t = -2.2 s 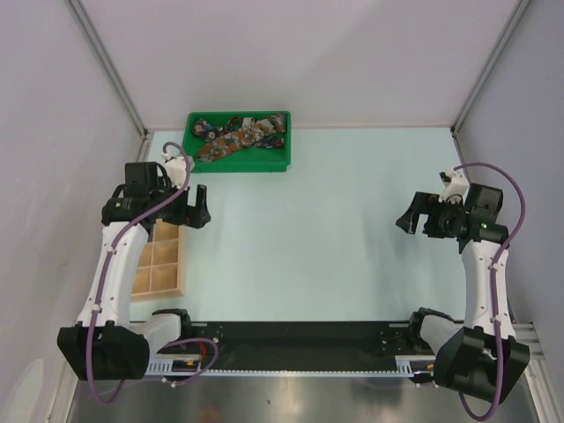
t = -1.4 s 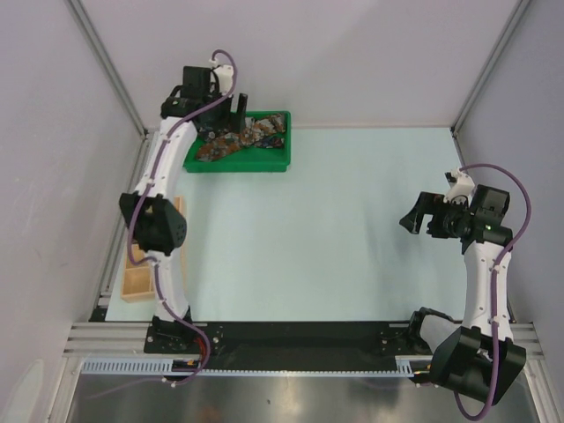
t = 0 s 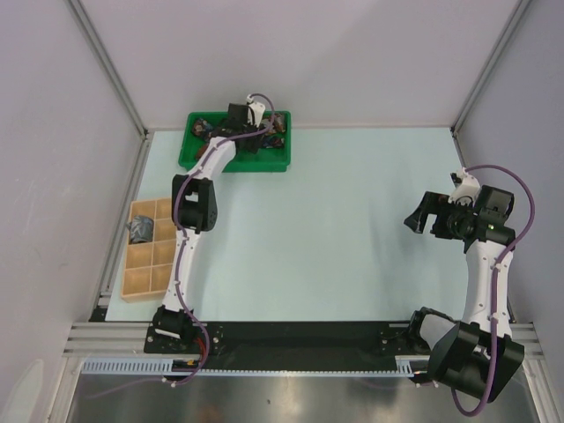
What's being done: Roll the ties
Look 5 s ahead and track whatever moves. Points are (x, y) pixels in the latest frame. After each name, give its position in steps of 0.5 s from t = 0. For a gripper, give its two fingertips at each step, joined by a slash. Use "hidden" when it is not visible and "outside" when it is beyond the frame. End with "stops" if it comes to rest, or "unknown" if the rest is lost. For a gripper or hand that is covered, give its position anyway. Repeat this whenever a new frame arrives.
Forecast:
orange floral tie: (240, 138) (240, 138) (240, 138) (240, 137) (241, 135) (253, 131) (298, 145) (281, 171) (222, 237) (216, 246) (214, 248)
robot's left gripper: (238, 138)/(254, 146) (236, 134)/(249, 143) (242, 144)/(243, 146) (236, 122)/(236, 122) (219, 58)/(219, 58) (258, 48)/(258, 48) (320, 81)/(320, 81) (256, 43)/(256, 43) (163, 101)/(163, 101) (162, 146)/(162, 146) (158, 158)/(158, 158)
robot's right gripper: (406, 221)/(433, 225) (408, 221)/(434, 225) (410, 221)/(436, 226) (410, 221)/(436, 226) (411, 208)/(436, 210) (414, 166)/(442, 152) (405, 177)/(435, 153) (397, 186)/(423, 165) (330, 249)/(340, 228) (294, 280)/(298, 256) (273, 287)/(275, 266)

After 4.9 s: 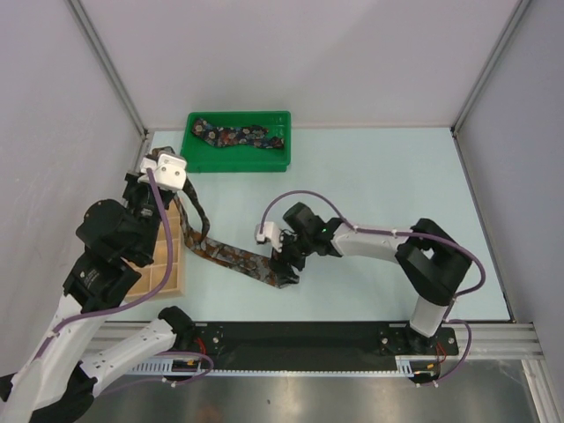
orange floral tie: (214, 248) (224, 248) (303, 240) (353, 259) stops
robot's left gripper: (157, 155)/(157, 155) (163, 161)/(163, 161) (217, 183)/(217, 183) (238, 254)/(238, 254) (231, 245)/(239, 270) (245, 257)/(248, 267) (236, 258)/(236, 260) (227, 260)/(226, 279) (226, 252)/(226, 257) (219, 250)/(220, 261) (249, 232)/(252, 244)
robot's right gripper: (278, 282)/(281, 260) (276, 269)/(276, 269) (393, 235)/(393, 235) (458, 270)/(458, 270) (452, 276)/(453, 274) (456, 265)/(461, 253) (433, 265)/(437, 258) (435, 272)/(439, 266) (438, 278)/(440, 275) (438, 275)/(440, 273) (409, 236)/(414, 230)

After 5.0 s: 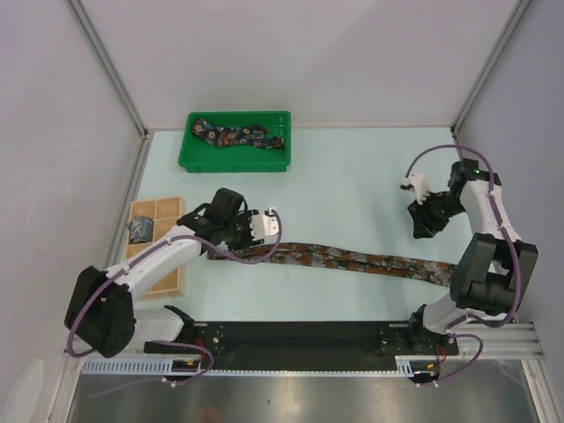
orange floral tie: (355, 260) (355, 260) (358, 261) (362, 262) (365, 263) stops
robot's left gripper: (246, 230)/(249, 243) (267, 246)/(268, 255) (269, 248)/(269, 248) (260, 262)/(260, 262) (258, 258)/(258, 261) (260, 251)/(260, 263) (257, 250)/(259, 267) (247, 240)/(257, 268) (231, 231)/(248, 256) (242, 242)/(247, 270) (268, 247)/(267, 270)
robot's right gripper: (414, 236)/(419, 230) (361, 251)/(365, 246) (358, 261)/(359, 259) (365, 268)/(365, 268) (410, 263)/(414, 261) (420, 269)/(426, 266) (444, 267)/(456, 260) (448, 272)/(449, 272) (464, 264)/(473, 256) (422, 234)/(435, 222) (383, 217)/(396, 211)

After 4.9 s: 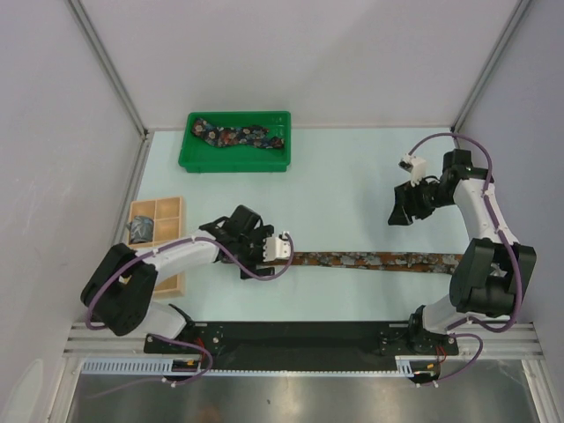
robot's left gripper: (261, 247)/(262, 274) (274, 249)/(274, 261) (247, 231)/(250, 255) (223, 238)/(225, 263) (225, 247)/(225, 270) (226, 252)/(226, 264) (225, 252)/(226, 262) (225, 251)/(226, 261) (230, 249)/(230, 256) (241, 248)/(240, 255) (245, 249)/(245, 256)
robot's right gripper: (390, 222)/(403, 215) (366, 226)/(378, 221) (323, 236)/(330, 232) (268, 244)/(269, 244) (251, 251)/(252, 251) (252, 250)/(253, 250) (250, 249)/(252, 249) (245, 257)/(247, 257) (244, 257)/(246, 257) (249, 253)/(251, 254) (252, 244)/(256, 245)

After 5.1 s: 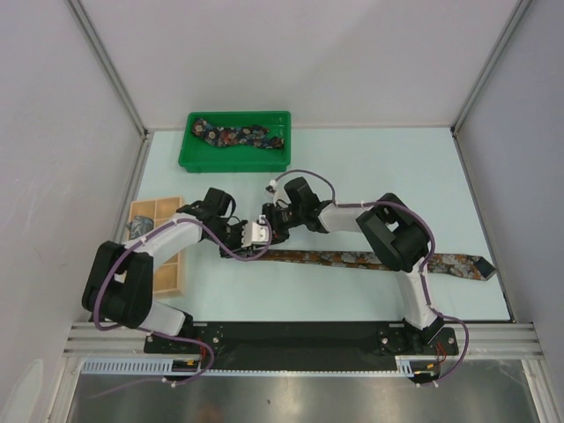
robot's right gripper: (251, 244)/(256, 245) (250, 249)/(255, 251) (253, 253)/(253, 253) (258, 255)/(258, 255) (261, 255)/(261, 255) (259, 249)/(264, 250) (259, 252)/(263, 253) (264, 253)/(264, 253) stops

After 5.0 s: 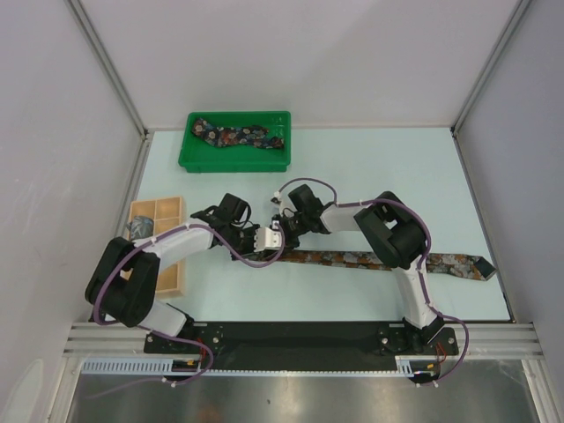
robot's left gripper: (256, 251)/(255, 257) (254, 252)/(254, 258) (254, 251)/(254, 258) (251, 243)/(252, 263) (257, 250)/(257, 261) (268, 250)/(268, 257) (268, 254)/(267, 259) (268, 253)/(267, 259) (268, 251)/(268, 261) (265, 244)/(264, 265) (273, 249)/(272, 258)
robot's right gripper: (266, 256)/(266, 256) (267, 249)/(272, 250) (261, 255)/(264, 256) (269, 256)/(269, 256) (269, 257)/(269, 257) (269, 257)/(269, 257) (271, 257)/(275, 258) (272, 250)/(277, 252) (273, 254)/(273, 254) (282, 256)/(282, 256) (282, 256)/(282, 256)

